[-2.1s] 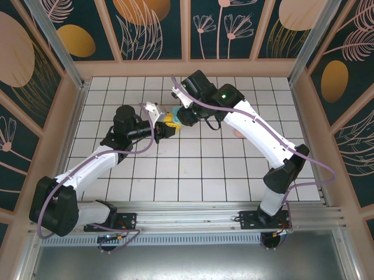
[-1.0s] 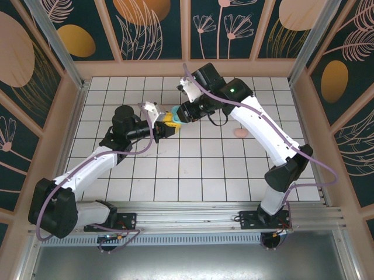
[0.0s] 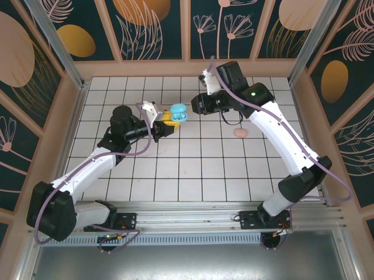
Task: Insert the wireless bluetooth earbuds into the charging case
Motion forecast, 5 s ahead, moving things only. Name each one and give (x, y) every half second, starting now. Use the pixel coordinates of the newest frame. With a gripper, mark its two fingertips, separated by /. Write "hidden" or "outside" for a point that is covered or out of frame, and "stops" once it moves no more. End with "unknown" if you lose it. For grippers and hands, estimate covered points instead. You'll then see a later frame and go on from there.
blue charging case: (178, 113) (174, 116) (170, 119) (167, 120) (167, 121) (167, 122) (167, 122) (167, 123) (169, 120) stops
blue earbud: (183, 117) (179, 119) (174, 122) (172, 123) (172, 124) (172, 125) (172, 126) (172, 126) (173, 123) stops
robot's left gripper: (176, 117)/(178, 122) (171, 117)/(174, 123) (167, 121)/(170, 126) (164, 124)/(167, 130) (165, 126)/(168, 131) (165, 126)/(168, 131) (163, 126)/(167, 132) (164, 127)/(168, 132) (166, 125)/(169, 130) stops
robot's right gripper: (193, 106)/(197, 106) (199, 97)/(203, 97) (169, 104)/(173, 104) (152, 115)/(157, 113) (152, 119)/(157, 117) (156, 123)/(159, 121) (161, 126)/(163, 124) (193, 129)/(195, 130) (210, 135)/(215, 138) (213, 129)/(218, 131) (200, 139)/(205, 138)

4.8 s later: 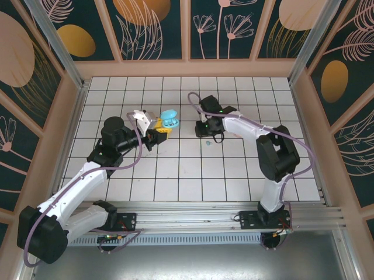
blue charging case: (169, 119) (169, 119) (168, 119) (168, 119) (169, 118) (174, 111) (176, 106) (176, 105) (176, 105) (176, 106) (175, 108)
blue earbud: (174, 122) (174, 122) (173, 122) (173, 122) (173, 121) (178, 114) (181, 109) (181, 108) hidden hidden hidden
robot's left gripper: (166, 123)/(170, 128) (166, 123)/(170, 128) (166, 124)/(169, 129) (165, 123)/(168, 128) (165, 123)/(169, 128) (172, 112)/(175, 117) (173, 109)/(176, 114) (174, 109)/(178, 115) (174, 109)/(178, 114) (174, 108)/(178, 114) (173, 111)/(176, 116)
robot's right gripper: (199, 133)/(204, 132) (204, 141)/(208, 140) (206, 143)/(210, 142) (207, 143)/(210, 142) (216, 133)/(217, 133) (213, 112)/(214, 113) (196, 103)/(197, 103) (193, 101)/(194, 102) (180, 106)/(181, 106) (171, 105)/(172, 105) (172, 109)/(173, 109)

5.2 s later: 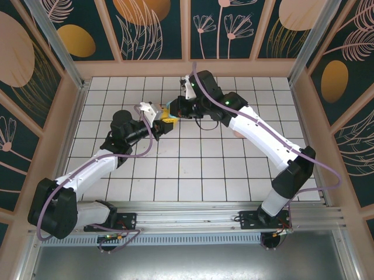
blue charging case: (174, 110) (174, 110) (174, 110) (174, 110) (174, 111) (174, 111) (175, 110) (177, 109) (180, 109) stops
robot's left gripper: (173, 113)/(176, 118) (172, 113)/(175, 118) (172, 114)/(175, 119) (172, 114)/(176, 119) (172, 114)/(175, 119) (171, 113)/(175, 119) (172, 114)/(175, 119) (175, 111)/(178, 117) (178, 113)/(180, 118) (178, 109)/(181, 115) (178, 108)/(181, 114)
robot's right gripper: (170, 111)/(172, 111) (170, 111)/(172, 111) (169, 111)/(172, 112) (170, 112)/(174, 113) (171, 112)/(175, 113) (170, 108)/(175, 108) (179, 86)/(183, 88) (183, 85)/(186, 86) (185, 105)/(189, 106) (189, 107)/(195, 112) (184, 105)/(189, 110)

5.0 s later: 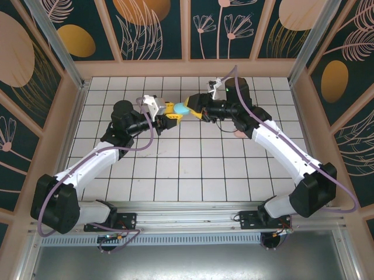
blue charging case: (182, 109) (181, 105) (187, 102) (189, 114) (191, 123) (192, 126) stops
robot's left gripper: (178, 108)/(181, 114) (178, 105)/(181, 111) (171, 100)/(181, 114) (158, 104)/(174, 121) (149, 109)/(167, 124) (138, 115)/(158, 125) (125, 112)/(147, 117) (116, 120)/(138, 122) (105, 125)/(126, 124) (99, 128)/(120, 125) (99, 127)/(120, 124)
robot's right gripper: (184, 105)/(189, 110) (183, 102)/(185, 106) (190, 99)/(191, 102) (192, 109)/(195, 112) (192, 121)/(195, 123) (193, 122)/(198, 126) (197, 108)/(213, 115) (228, 104)/(248, 107) (257, 124)/(276, 131) (258, 124)/(277, 130) (253, 125)/(273, 128)

